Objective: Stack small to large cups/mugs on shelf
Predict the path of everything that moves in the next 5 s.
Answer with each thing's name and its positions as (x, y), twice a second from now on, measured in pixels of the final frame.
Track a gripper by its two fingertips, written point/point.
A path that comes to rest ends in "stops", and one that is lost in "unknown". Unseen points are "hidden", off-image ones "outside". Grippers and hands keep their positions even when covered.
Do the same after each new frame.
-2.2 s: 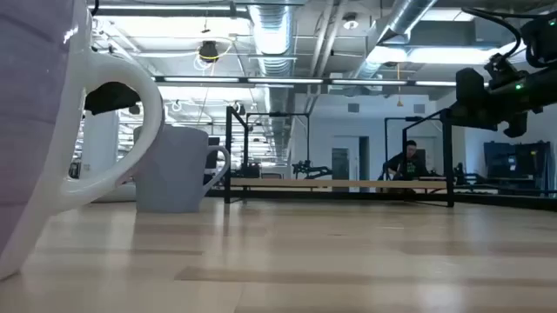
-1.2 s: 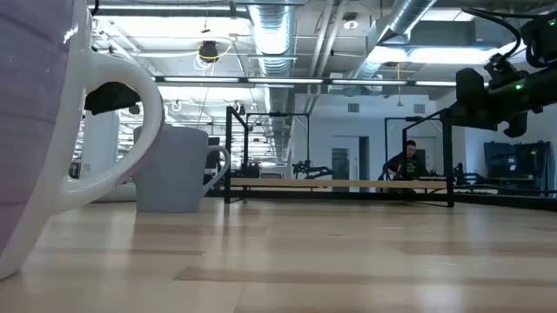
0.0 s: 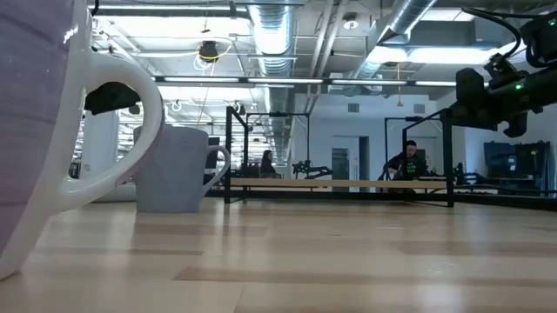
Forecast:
robot's right gripper: (440, 118)/(451, 124) (440, 118)/(451, 124) (440, 118)/(451, 124) (440, 118)/(451, 124) (440, 118)/(450, 123) (438, 108)/(449, 114) (431, 97)/(439, 104) (433, 35)/(436, 45) (406, 32)/(408, 40) (373, 36)/(372, 43) (349, 6)/(348, 16)

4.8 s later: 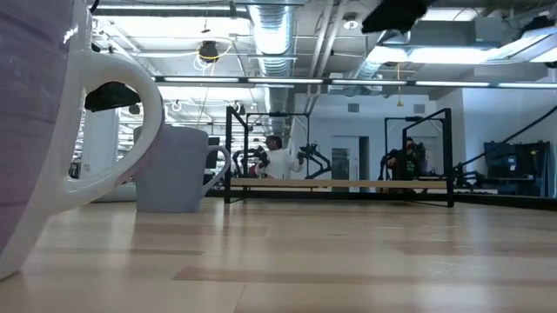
small lavender mug: (176, 169) (176, 169) (176, 169) (176, 169) (176, 169) (176, 169) (176, 169) (176, 169) (176, 169) (176, 169) (189, 169)
robot's left gripper: (135, 108)/(141, 105) (135, 107)/(141, 105) (135, 108)/(141, 105) (135, 108)/(141, 105) (153, 101)/(154, 95) (147, 130)/(145, 123) (137, 154)/(134, 148) (133, 174)/(129, 169) (140, 177)/(137, 172) (141, 175)/(138, 170) (160, 170)/(156, 165)
robot's right gripper: (360, 22)/(359, 30) (332, 1)/(331, 12) (306, 2)/(305, 13) (293, 32)/(292, 41) stops

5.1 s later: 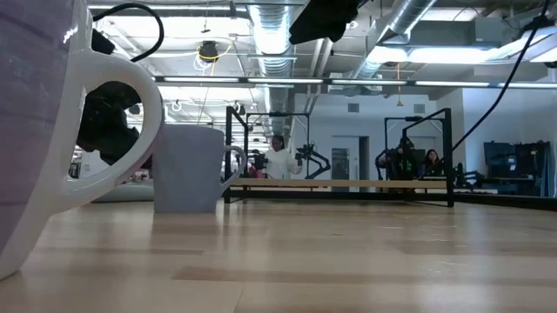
small lavender mug: (192, 169) (231, 169) (253, 170) (264, 170) (269, 170) stops
robot's left gripper: (164, 169)/(161, 163) (195, 166)/(193, 161) (236, 156)/(233, 153) (204, 129)/(202, 128) (170, 109)/(167, 108) (163, 119)/(161, 118) (161, 121)/(159, 121) (159, 124)/(157, 123) (158, 126)/(155, 125) stops
robot's right gripper: (292, 33)/(292, 42) (292, 33)/(292, 42) (302, 43)/(300, 52) (303, 47)/(303, 56) (277, 101)/(279, 106) (274, 128)/(277, 132) (272, 124)/(276, 131) (272, 124)/(277, 131) (272, 126)/(277, 133) (271, 132)/(276, 138) (271, 131)/(276, 138)

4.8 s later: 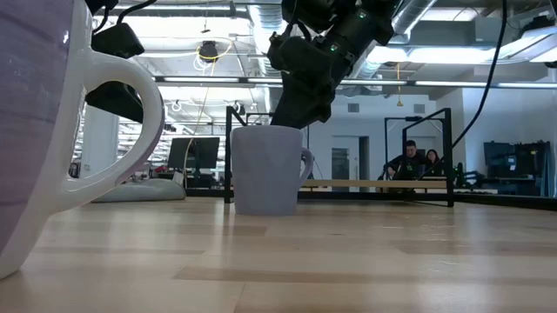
small lavender mug: (269, 170) (269, 170) (278, 170) (276, 170) (275, 170) (288, 157) (294, 132) (314, 102) (346, 97) (355, 108) (364, 138)
robot's left gripper: (157, 127)/(153, 127) (157, 127)/(154, 127) (157, 127)/(154, 127) (157, 127)/(154, 127) (157, 127)/(154, 127) (157, 127)/(154, 127) (157, 127)/(154, 127) (155, 129)/(154, 128) (154, 130)/(152, 129) (147, 137)/(145, 137) (147, 137)/(145, 136)
robot's right gripper: (271, 131)/(276, 138) (272, 133)/(277, 139) (267, 148)/(272, 154) (271, 152)/(272, 153) (271, 151)/(271, 152) (284, 139)/(285, 140) (293, 115)/(294, 116) (319, 88)/(321, 88) (354, 84)/(357, 84) (366, 93)/(368, 92) (378, 123)/(381, 123)

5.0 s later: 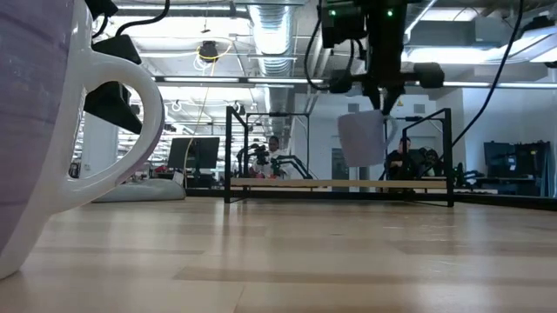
small lavender mug: (364, 138) (358, 145) (364, 150) (370, 155) (373, 156) stops
robot's right gripper: (378, 123)/(381, 123) (374, 132)/(376, 132) (386, 138)/(389, 138) (389, 143)/(391, 143) (388, 146)/(393, 146) (388, 147)/(395, 147) (388, 147)/(395, 147) (384, 148)/(401, 147) (383, 147)/(401, 146) (385, 129)/(404, 127) (361, 75)/(378, 73)

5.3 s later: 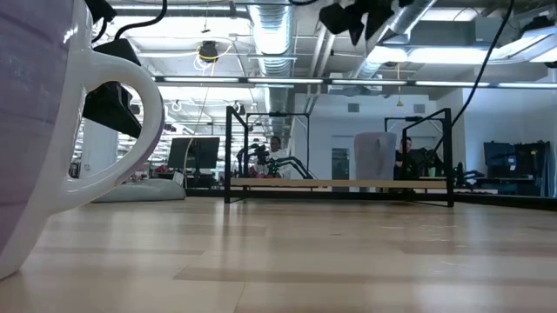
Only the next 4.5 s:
robot's left gripper: (147, 141)/(145, 141) (153, 136)/(152, 134) (157, 131)/(156, 129) (154, 131)/(151, 127) (156, 128)/(155, 122) (169, 63)/(164, 48) outside outside outside outside
robot's right gripper: (353, 44)/(366, 39) (353, 25)/(363, 19) (362, 3)/outside (377, 10)/(382, 10) (432, 26)/(437, 27) (431, 36)/(438, 37) (429, 44)/(436, 44) stops

